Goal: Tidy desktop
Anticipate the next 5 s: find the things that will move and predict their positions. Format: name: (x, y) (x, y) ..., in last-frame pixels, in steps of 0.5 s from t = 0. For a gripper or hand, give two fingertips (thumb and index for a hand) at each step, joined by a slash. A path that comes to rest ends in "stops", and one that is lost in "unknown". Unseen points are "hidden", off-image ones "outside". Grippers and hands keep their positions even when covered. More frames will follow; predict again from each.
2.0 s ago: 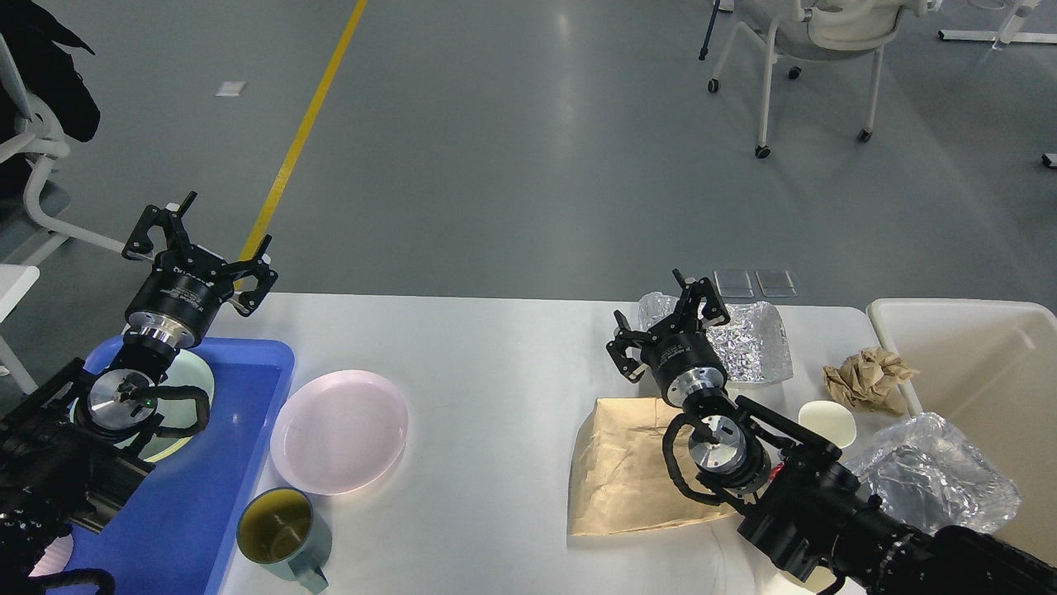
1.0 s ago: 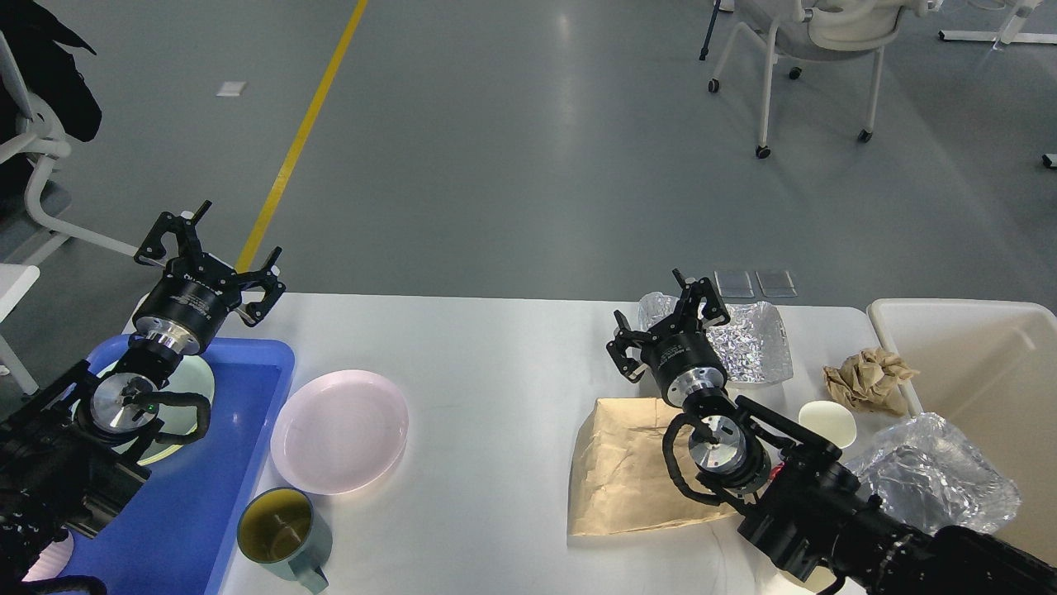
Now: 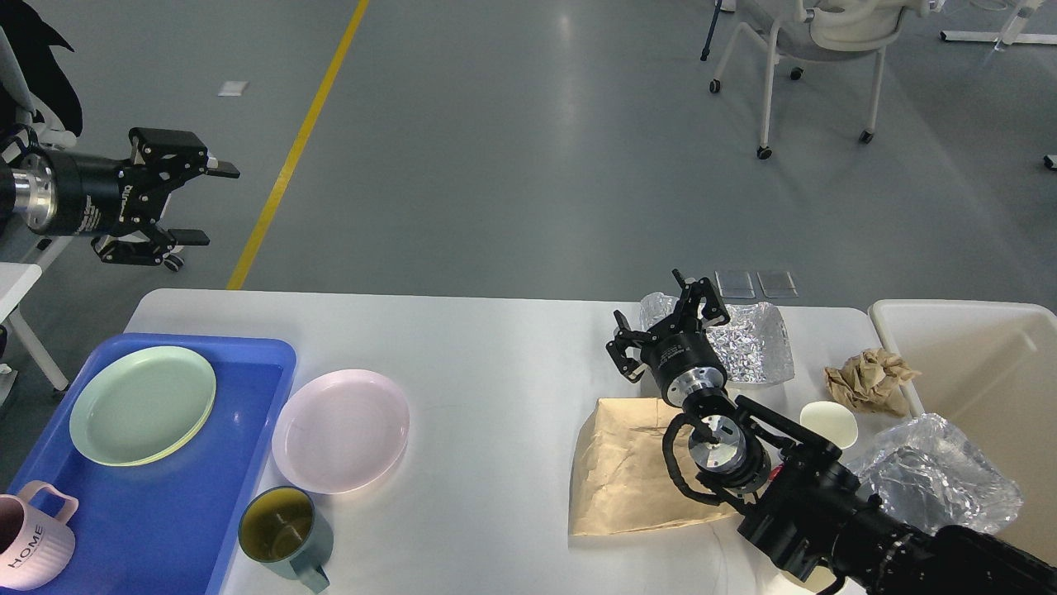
teal mug: (284, 537) (284, 537) (284, 537) (284, 537) (284, 537) (284, 537) (300, 534) (304, 481) (194, 460) (108, 509) (137, 519)
robot's left gripper: (234, 174)/(206, 235) (253, 234)/(192, 272) (275, 393)/(200, 397) (271, 455)/(193, 445) (264, 515)/(189, 507) (269, 518)/(220, 514) (269, 530)/(269, 530) (285, 477)/(285, 477) (140, 465)/(140, 465) (57, 532)/(57, 532) (109, 526)/(82, 541)

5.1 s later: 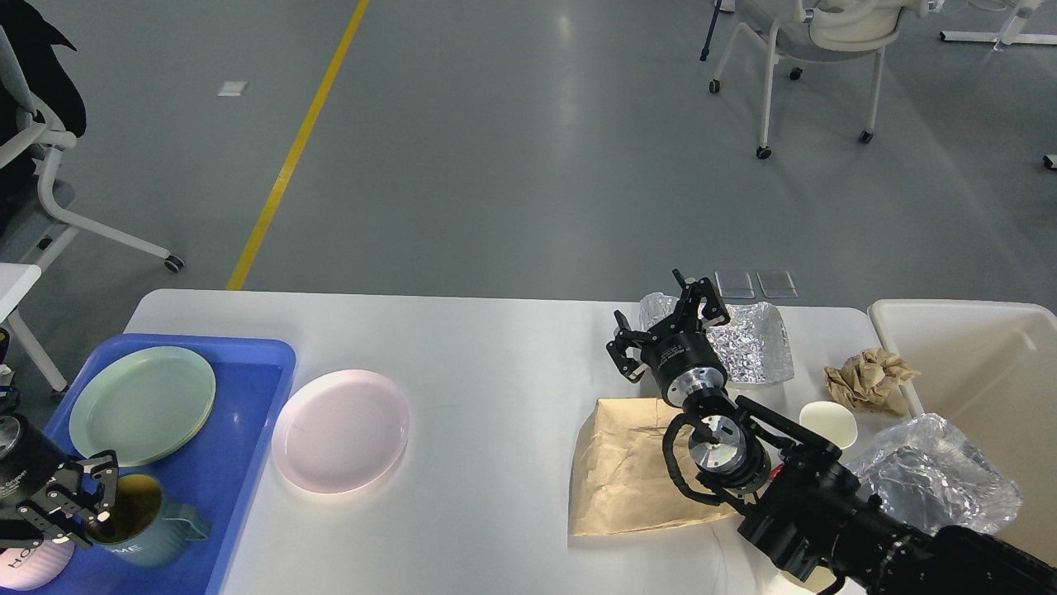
pink plate: (340, 431) (340, 431) (340, 431) (340, 431) (340, 431) (340, 431) (340, 431) (338, 432) (336, 439) (334, 459) (340, 452)
robot's left gripper: (112, 525)/(78, 543) (107, 479)/(27, 521) (152, 371)/(67, 388) (260, 299)/(181, 293) (400, 412)/(337, 395) (401, 475)/(341, 458) (401, 458)/(345, 444) (399, 464)/(375, 460) (398, 458)/(385, 456) (403, 458)/(403, 458) (407, 440)/(407, 440)

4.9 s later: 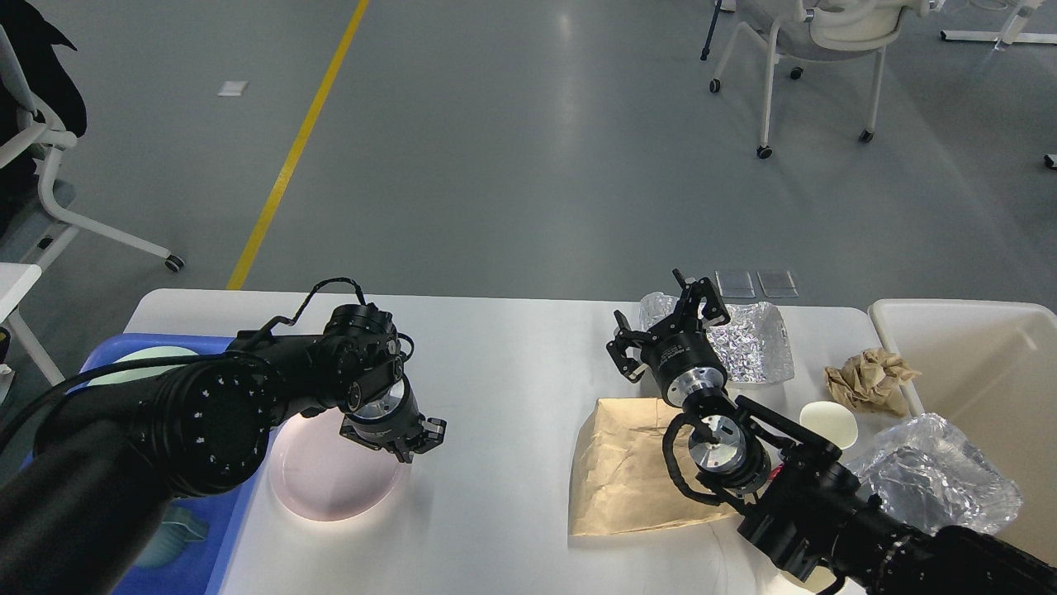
pink plate: (337, 459) (354, 425) (365, 382) (253, 376) (125, 411) (103, 414) (111, 391) (117, 388) (128, 393) (137, 401) (140, 405)
robot's left gripper: (405, 451)/(405, 451) (411, 409)/(411, 409) (421, 364)/(421, 364) (328, 329)/(328, 329) (183, 383)/(183, 383) (172, 393)/(172, 393) (175, 343)/(175, 343) (180, 355)/(180, 355) (191, 363)/(191, 363) (205, 361)/(188, 361) (216, 296)/(146, 303)

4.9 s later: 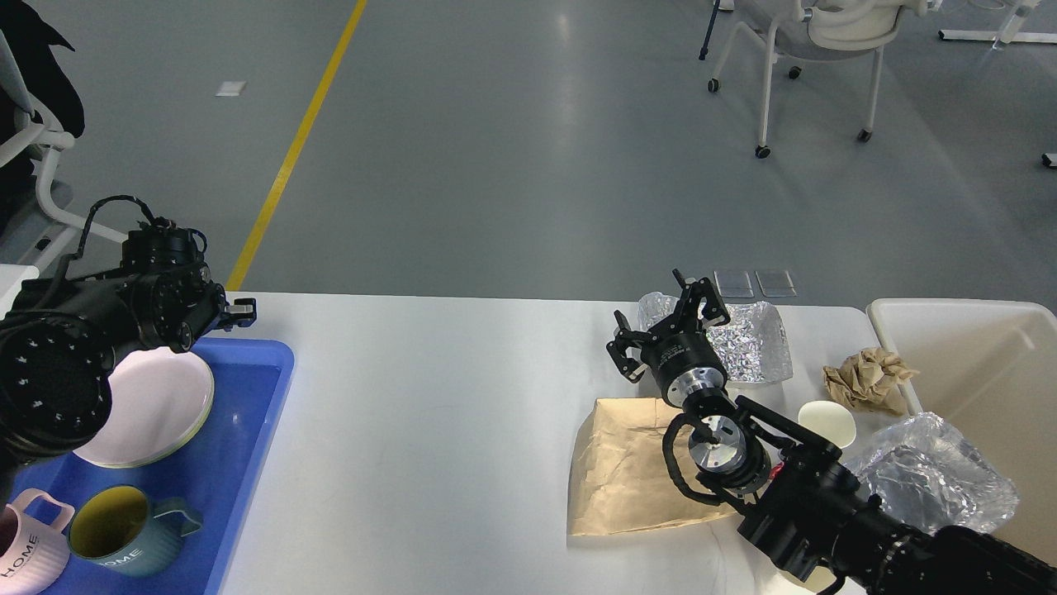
robot's left gripper: (229, 316)/(163, 320) (144, 238)/(81, 272) (167, 146)/(142, 185) (50, 114)/(73, 172) (70, 182)/(109, 239) (124, 179)/(162, 235) (144, 161)/(184, 215) (194, 156)/(232, 208) (209, 143)/(250, 190) (217, 165)/(257, 210) (217, 165)/(257, 210)

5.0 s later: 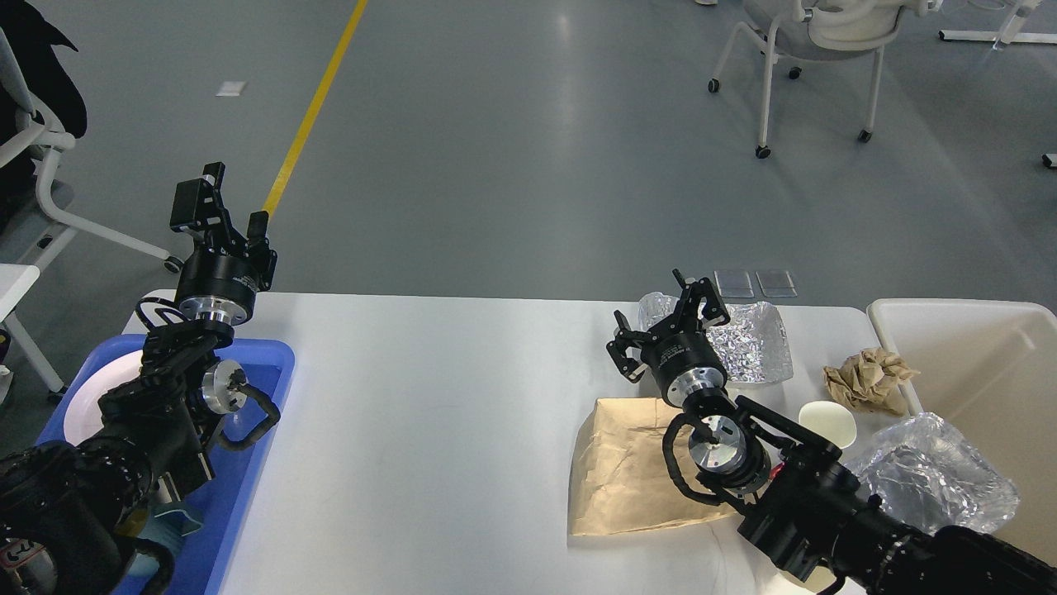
robot's right gripper: (676, 272)/(624, 309) (676, 272)/(624, 309) (676, 272)/(624, 309) (694, 245)/(639, 282) (800, 166)/(736, 204) (918, 178)/(847, 215) (1032, 200)/(955, 238) (854, 170)/(848, 229) (768, 313)/(826, 325) (725, 299)/(781, 320) (792, 339)/(860, 340)

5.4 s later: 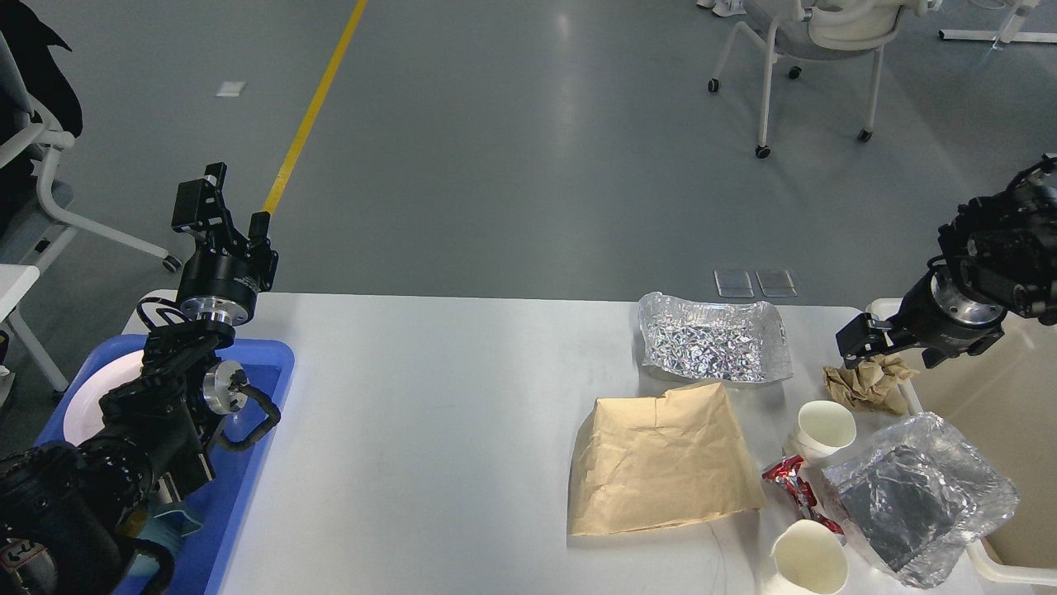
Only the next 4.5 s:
white paper cup: (821, 433) (821, 433) (821, 433) (824, 423) (849, 367) (935, 303) (1038, 273) hidden hidden hidden
person's hand: outside outside outside outside outside outside (83, 149)/(76, 164) (71, 179)/(71, 195) (65, 214)/(73, 231) (73, 236)/(85, 255)
robot's right gripper: (847, 364)/(919, 363) (838, 418)/(906, 424) (862, 442)/(862, 442) (854, 425)/(854, 425) (877, 373)/(877, 373) (958, 159)/(958, 159) outside outside (941, 194)/(1001, 230) (769, 197)/(837, 223)

